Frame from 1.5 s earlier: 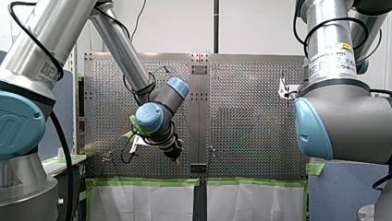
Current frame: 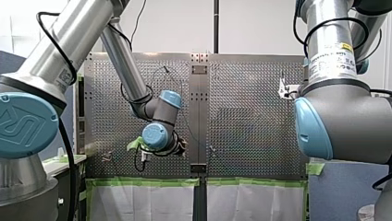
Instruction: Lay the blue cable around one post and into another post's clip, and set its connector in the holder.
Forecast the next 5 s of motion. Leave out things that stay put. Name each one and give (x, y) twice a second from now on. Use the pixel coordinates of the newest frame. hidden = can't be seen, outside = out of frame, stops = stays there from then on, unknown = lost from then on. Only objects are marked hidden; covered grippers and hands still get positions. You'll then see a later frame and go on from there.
robot's left gripper: (182, 148) (182, 141) (180, 133) (174, 136) stops

